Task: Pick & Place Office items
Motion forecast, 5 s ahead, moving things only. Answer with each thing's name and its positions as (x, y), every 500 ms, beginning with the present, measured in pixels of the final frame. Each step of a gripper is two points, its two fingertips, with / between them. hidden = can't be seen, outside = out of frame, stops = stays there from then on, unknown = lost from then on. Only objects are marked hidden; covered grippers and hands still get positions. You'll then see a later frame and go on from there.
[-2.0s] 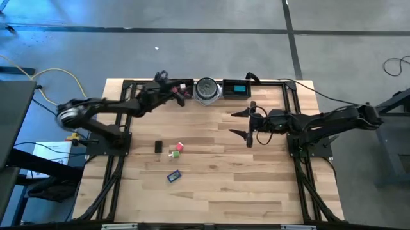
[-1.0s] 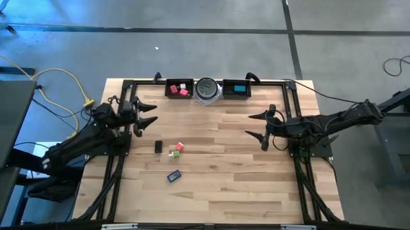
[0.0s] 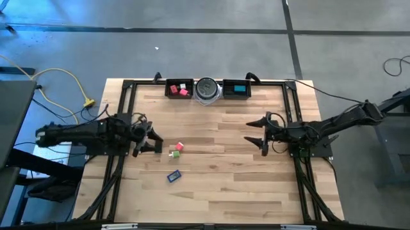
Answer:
robot's left gripper: (163, 142)/(159, 151) (163, 143)/(163, 153) (161, 142)/(160, 152) (159, 140)/(160, 150) (162, 140)/(167, 148) (156, 142)/(165, 145) (154, 148)/(164, 149) (154, 146)/(164, 146) (153, 148)/(163, 148) (156, 148)/(166, 150) (159, 148)/(164, 149)
robot's right gripper: (244, 137)/(246, 125) (237, 139)/(239, 127) (237, 138)/(239, 126) (236, 137)/(239, 126) (236, 138)/(238, 126) (238, 143)/(238, 131) stops

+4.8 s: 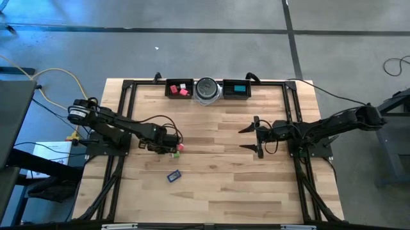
small black box: (159, 148) hidden (159, 137) (167, 132) (164, 130) (153, 127) (158, 133) (171, 130) (182, 126) (190, 122) (196, 119)
robot's left gripper: (159, 149)/(164, 150) (160, 141)/(166, 143) (162, 125)/(167, 128) (168, 126)/(170, 132) (166, 126)/(168, 133) (152, 122)/(154, 129) (161, 134)/(160, 141) (171, 127)/(171, 134) (183, 122)/(184, 129) (191, 115)/(192, 121) (195, 115)/(197, 121)
robot's right gripper: (239, 145)/(238, 133) (239, 145)/(238, 133) (238, 144)/(237, 131) (243, 137)/(242, 123) (237, 134)/(236, 121) (235, 132)/(233, 119) (229, 129)/(229, 117) (222, 128)/(223, 116) (222, 125)/(222, 115) (220, 122)/(221, 113) (210, 122)/(211, 114)

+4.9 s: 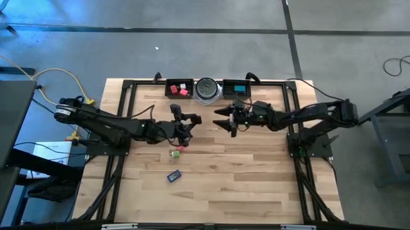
robot's left gripper: (196, 115)/(197, 121) (194, 114)/(195, 120) (197, 114)/(198, 120) (199, 114)/(200, 120) (200, 114)/(201, 120) (201, 113)/(202, 119) (201, 114)/(202, 120) (204, 116)/(205, 124) (192, 117)/(195, 125) (180, 110)/(182, 118) (188, 116)/(187, 123)
robot's right gripper: (213, 121)/(214, 113) (203, 124)/(204, 115) (202, 123)/(203, 115) (202, 122)/(204, 114) (202, 121)/(203, 115) (202, 120)/(203, 117) (203, 120)/(203, 118) (203, 121)/(203, 120) (204, 119)/(204, 118) (205, 126)/(205, 124) (207, 123)/(207, 122)

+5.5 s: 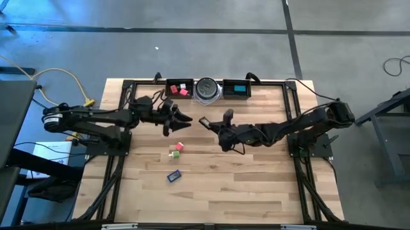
small black box: (206, 123) (209, 120) (218, 112) (230, 101) (235, 96) (237, 91) hidden hidden hidden hidden hidden
robot's left gripper: (192, 120)/(191, 125) (192, 122)/(190, 125) (191, 125)/(189, 129) (191, 130)/(188, 135) (188, 131)/(185, 139) (186, 131)/(183, 139) (186, 132)/(183, 140) stops
robot's right gripper: (210, 126)/(210, 124) (211, 127)/(211, 126) (219, 116)/(219, 115) (232, 103)/(232, 101) (236, 100)/(236, 98) (240, 93)/(240, 92) (243, 92)/(243, 90) (244, 93)/(244, 91) (244, 95)/(244, 92) (243, 96)/(244, 90) (244, 92)/(246, 82)

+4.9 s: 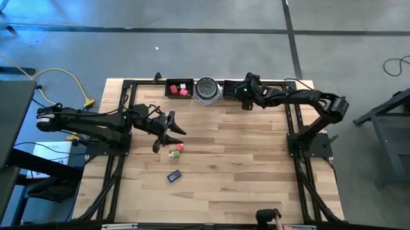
robot's left gripper: (186, 135)/(183, 142) (186, 135)/(183, 143) (178, 125)/(177, 134) (169, 129)/(170, 136) (171, 139)/(172, 146) (173, 152)/(174, 159) (173, 152)/(174, 159) (175, 153)/(176, 159) (177, 153)/(179, 160) (177, 154)/(178, 159) (180, 150)/(180, 156)
robot's right gripper: (244, 94)/(246, 85) (237, 94)/(241, 84) (227, 120)/(228, 109) (229, 135)/(229, 123) (228, 137)/(229, 126) stops

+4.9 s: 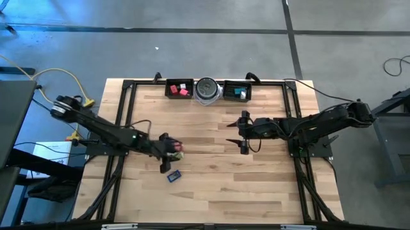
green plug adapter: (178, 155) (179, 140) (188, 133) (195, 128) (196, 128) (199, 128) (203, 127) stops
robot's left gripper: (179, 153)/(180, 158) (180, 136)/(181, 143) (191, 124)/(192, 130) (197, 123)/(198, 129) (197, 123)/(198, 129) (201, 124)/(201, 129) (204, 123)/(205, 129) (205, 123)/(206, 129) (205, 123)/(206, 129) (201, 120)/(204, 128) (189, 121)/(193, 131)
robot's right gripper: (226, 139)/(227, 127) (221, 139)/(221, 127) (214, 131)/(215, 121) (207, 132)/(207, 122) (203, 131)/(204, 121) (203, 131)/(203, 121) (203, 131)/(203, 122) (203, 129)/(203, 124) stops

